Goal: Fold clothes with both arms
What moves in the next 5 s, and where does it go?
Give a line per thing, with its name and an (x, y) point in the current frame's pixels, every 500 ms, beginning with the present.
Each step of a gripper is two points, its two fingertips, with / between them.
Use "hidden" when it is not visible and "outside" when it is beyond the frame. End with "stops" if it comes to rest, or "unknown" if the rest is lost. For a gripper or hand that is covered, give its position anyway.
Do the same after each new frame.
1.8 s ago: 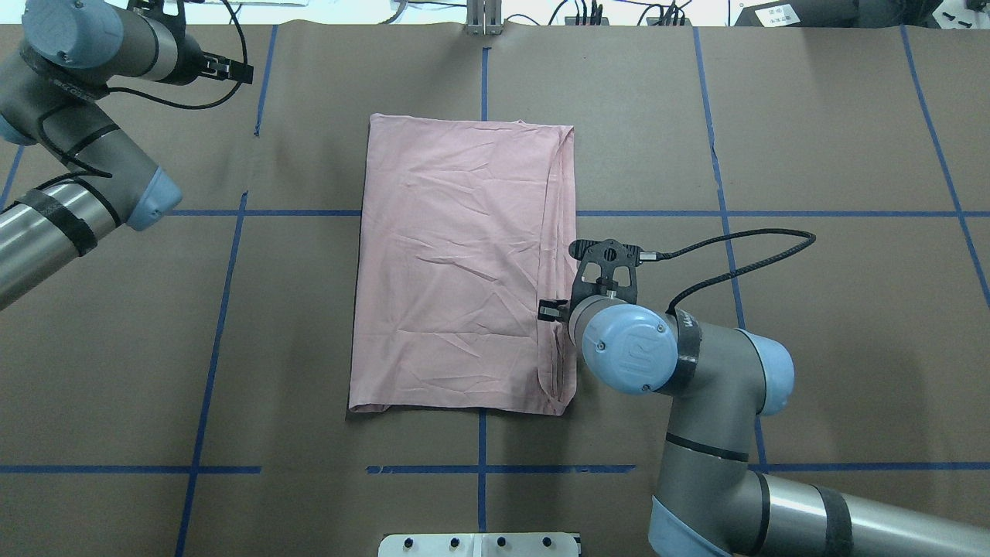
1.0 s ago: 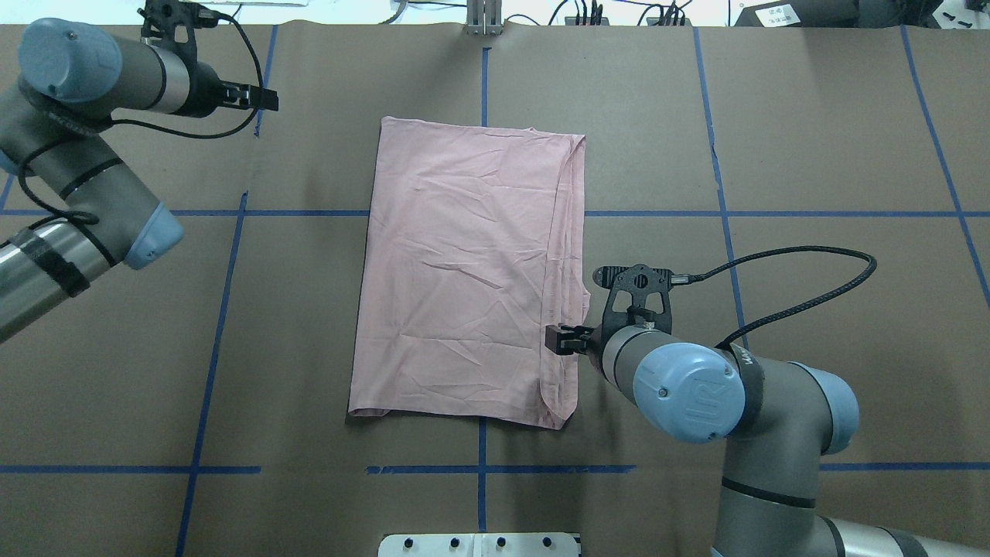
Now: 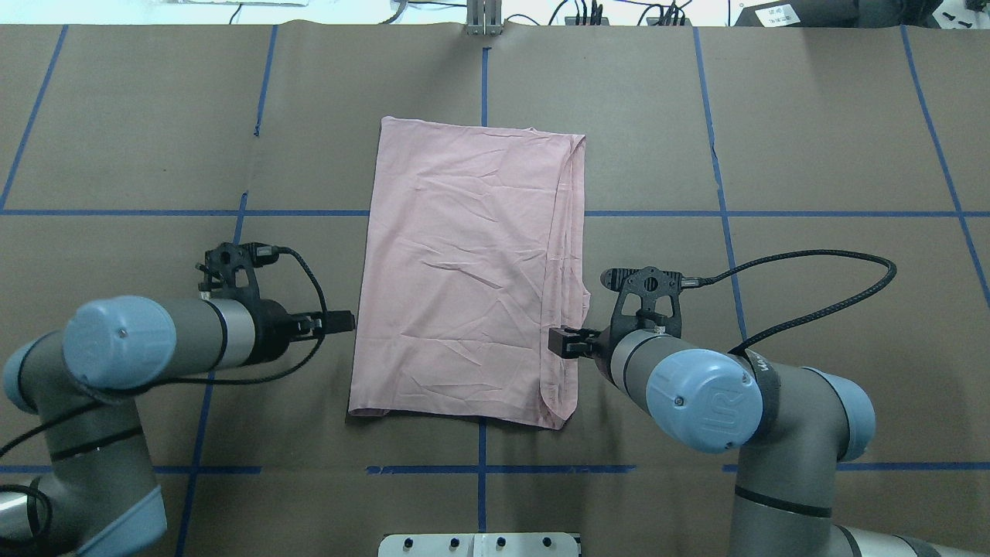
robot's left gripper: (314, 352)/(363, 345) (336, 387)/(369, 382) (344, 400)/(374, 396) (356, 406)/(376, 404) (364, 406)/(366, 405) stops
robot's right gripper: (564, 333)/(624, 335) (564, 334)/(624, 336) (563, 334)/(623, 337) (563, 335)/(623, 338) (560, 340)/(620, 342) (531, 360)/(591, 370) (511, 375)/(556, 393) (517, 375)/(556, 393) (509, 375)/(546, 393) (517, 377)/(554, 394) (519, 382)/(554, 398)

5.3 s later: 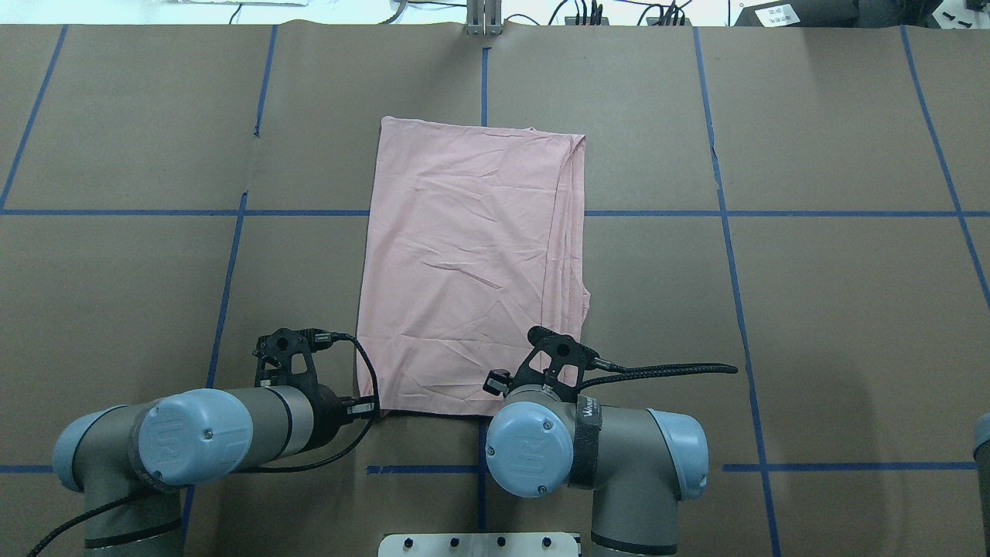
pink cloth garment: (472, 272) (472, 272) (472, 272) (472, 273) (478, 304) (483, 331) (482, 316) (481, 303) (482, 289) (483, 278) (483, 278)
robot's left gripper: (366, 405)/(368, 405) (366, 405)/(368, 405) (367, 405)/(368, 405) (370, 404)/(371, 404) (370, 417)/(371, 417) (374, 429)/(375, 429) (373, 421)/(374, 421) (368, 348)/(370, 348) (364, 233)/(367, 232) (301, 137)/(340, 141) (248, 138)/(305, 147)
robot's right gripper: (520, 383)/(552, 398) (516, 386)/(547, 400) (530, 392)/(534, 394) (532, 392)/(534, 392) (558, 392)/(560, 392) (581, 407)/(583, 408) (570, 402)/(572, 402) (555, 320)/(557, 321) (547, 241)/(549, 242) (536, 164)/(572, 167) (580, 143)/(638, 143)

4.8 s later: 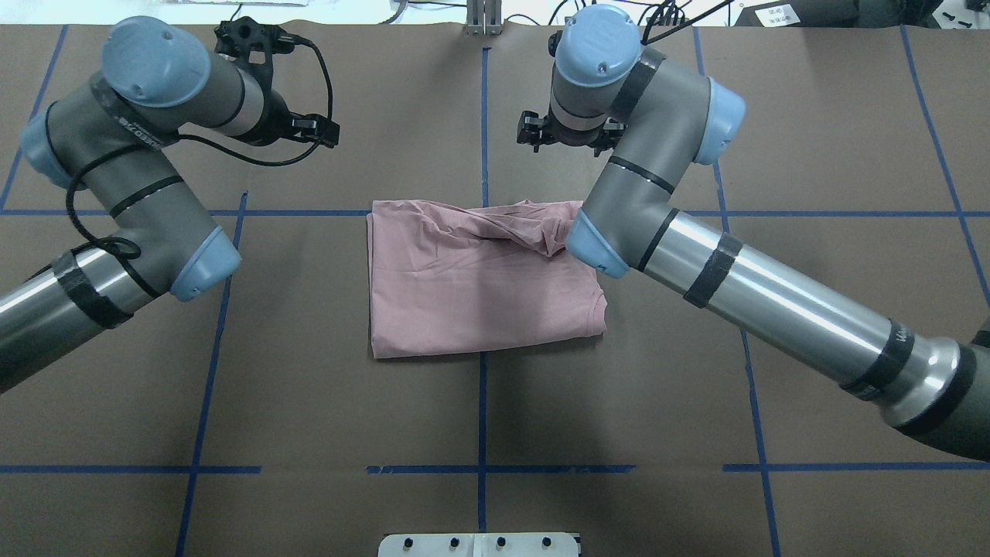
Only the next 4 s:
robot's left gripper: (275, 135)/(330, 142) (167, 127)/(226, 146) (4, 121)/(64, 152) outside outside outside outside outside outside
robot's right gripper: (541, 148)/(595, 151) (669, 141)/(729, 134) (845, 183)/(907, 169) (984, 217)/outside outside outside stops

